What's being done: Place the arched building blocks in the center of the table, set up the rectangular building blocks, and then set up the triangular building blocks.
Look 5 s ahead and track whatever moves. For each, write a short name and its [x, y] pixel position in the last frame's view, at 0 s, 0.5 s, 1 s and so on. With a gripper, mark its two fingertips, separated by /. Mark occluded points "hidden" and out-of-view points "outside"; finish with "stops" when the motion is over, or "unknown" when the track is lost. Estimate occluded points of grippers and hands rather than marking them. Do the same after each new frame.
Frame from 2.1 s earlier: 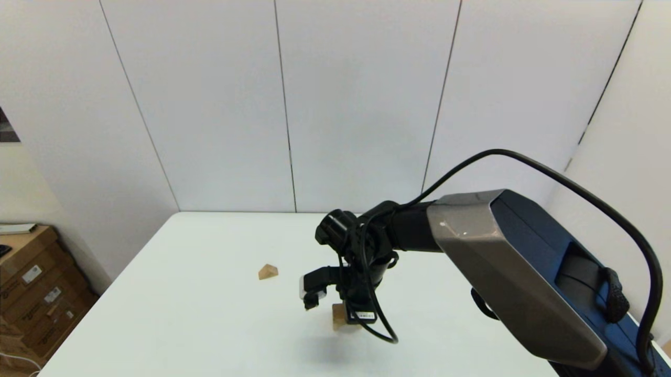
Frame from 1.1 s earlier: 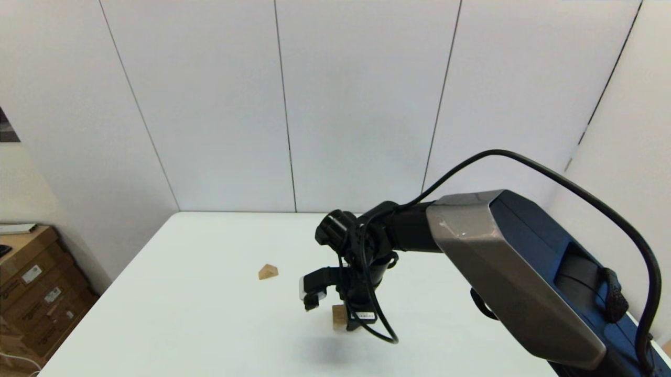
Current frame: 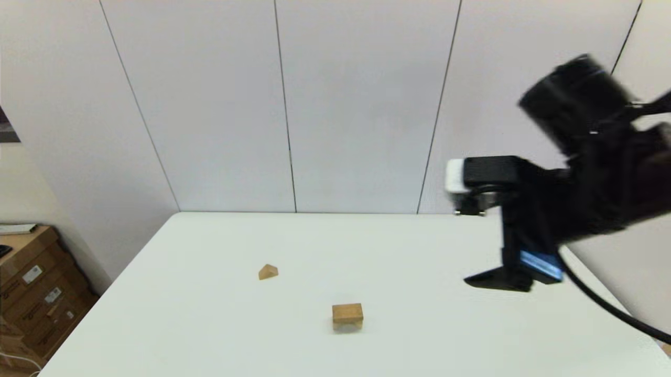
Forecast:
robot's right gripper: [471, 281]/[472, 217] outside outside outside outside outside outside stops

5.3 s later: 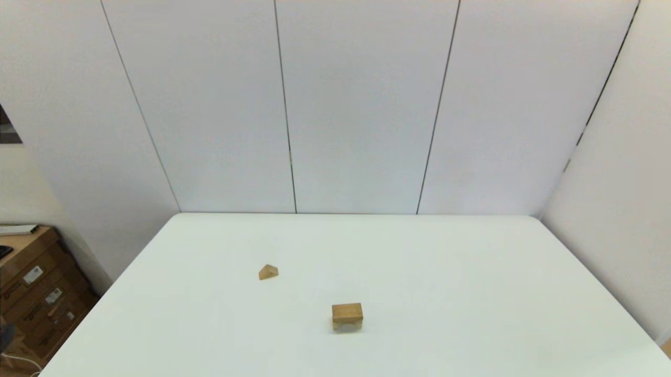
triangular wooden block: [268, 272] [268, 272] [268, 272] [268, 272] [268, 272] [268, 272] [268, 272] [268, 272] [268, 269] [268, 265] [276, 256]
robot's left gripper: outside/[13, 326] [58, 225]/[115, 250] [158, 229]/[175, 267] [213, 257]/[218, 290] [245, 263]/[251, 294] [257, 262]/[263, 292] [262, 261]/[268, 292] [263, 262]/[269, 292] [265, 270]/[268, 285] [266, 268]/[268, 274] [270, 250]/[271, 257]

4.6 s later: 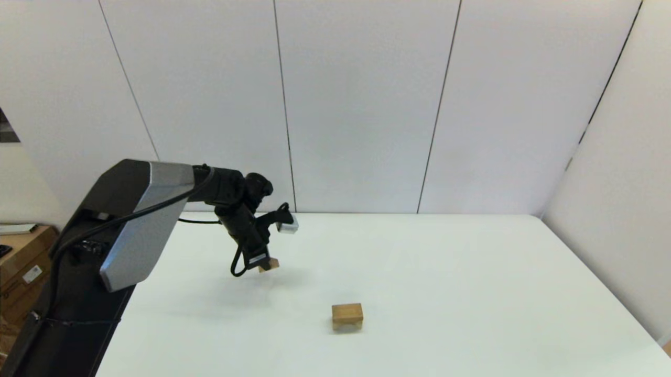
triangular wooden block: [268, 264] [280, 256] [321, 279] [332, 291] [343, 304] [346, 308] stops
robot's left gripper: [266, 263]/[267, 269] [276, 253]/[277, 261] [316, 275]/[317, 284] [338, 293]/[339, 303] [340, 301]/[342, 310] [341, 303]/[343, 312] stops

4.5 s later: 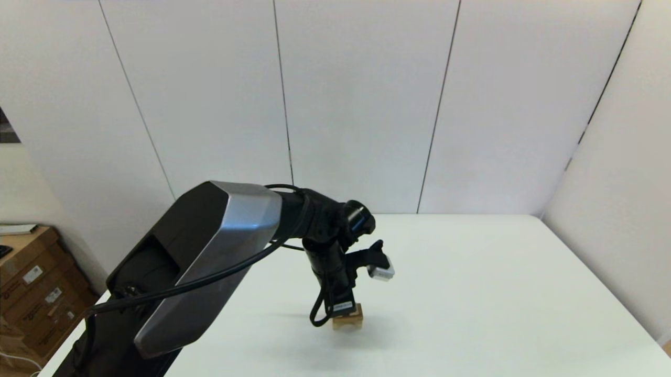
robot's left gripper: [342, 303]/[344, 312] [342, 301]/[345, 314] [341, 287]/[348, 319] [285, 189]/[301, 226] [32, 116]/[91, 169] outside outside outside outside outside outside

